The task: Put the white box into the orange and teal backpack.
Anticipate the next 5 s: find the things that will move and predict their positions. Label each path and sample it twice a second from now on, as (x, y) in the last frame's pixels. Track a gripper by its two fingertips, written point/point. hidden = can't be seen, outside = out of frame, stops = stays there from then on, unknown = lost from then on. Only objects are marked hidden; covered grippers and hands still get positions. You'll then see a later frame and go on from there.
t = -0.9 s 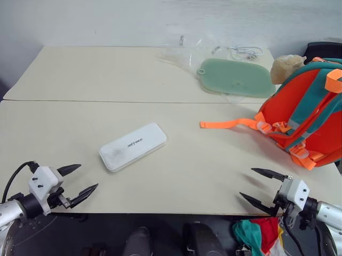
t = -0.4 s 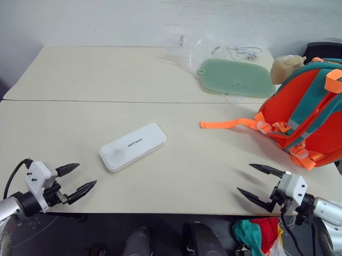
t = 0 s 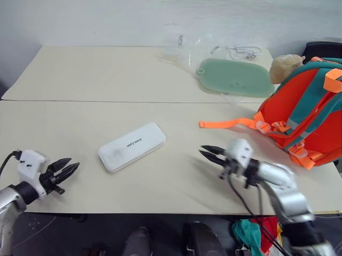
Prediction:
white box: (133, 147) (133, 147) (137, 152) (162, 158) (170, 159) (170, 159) (169, 158) (156, 158) (142, 147) (128, 132) (113, 117)
orange and teal backpack: (310, 113) (310, 113) (310, 113) (310, 113) (310, 113) (310, 113) (310, 113) (310, 113) (295, 110) (276, 107) (256, 104)
beige plush hamster keychain: (287, 69) (287, 69) (287, 69) (287, 69) (287, 69) (287, 69) (287, 69) (287, 69) (265, 70) (239, 71) (212, 71)
left gripper: (72, 158)/(80, 163) (88, 164)/(90, 165) (101, 161)/(102, 164) (128, 154)/(129, 156) (126, 157)/(126, 157) (144, 156)/(147, 151) (155, 158)/(158, 154) (144, 162)/(147, 159) (131, 154)/(134, 150) (119, 142)/(121, 138) (107, 130)/(108, 125)
right gripper: (200, 146)/(199, 150) (170, 126)/(169, 128) (172, 142)/(171, 144) (196, 162)/(196, 164) (212, 166)/(211, 169) (207, 160)/(206, 163) (203, 158)/(203, 160) (243, 160)/(236, 167) (240, 146)/(232, 151) (223, 127)/(217, 128) (206, 108)/(201, 106)

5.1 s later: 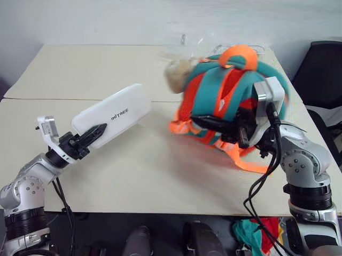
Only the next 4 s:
white box: (112, 116) (112, 123) (119, 120) hidden hidden hidden hidden hidden hidden
orange and teal backpack: (231, 104) (211, 114) (215, 115) (217, 116) (218, 116) (217, 115) stops
beige plush hamster keychain: (181, 75) (156, 108) (166, 123) (167, 123) (166, 121) (166, 119) (164, 113) (154, 121) (152, 142)
left gripper: (106, 129)/(107, 124) (103, 138)/(104, 133) (108, 135)/(110, 132) (141, 131)/(144, 128) (185, 119)/(188, 116) (179, 114)/(183, 114) (167, 107)/(169, 117) (153, 116)/(154, 126) (151, 137)/(153, 145)
right gripper: (194, 118)/(190, 117) (211, 143)/(207, 143) (207, 144)/(204, 145) (205, 146)/(201, 147) (203, 147)/(199, 148) (202, 145)/(197, 146) (201, 142)/(196, 143) (201, 139)/(197, 139) (203, 138)/(199, 137)

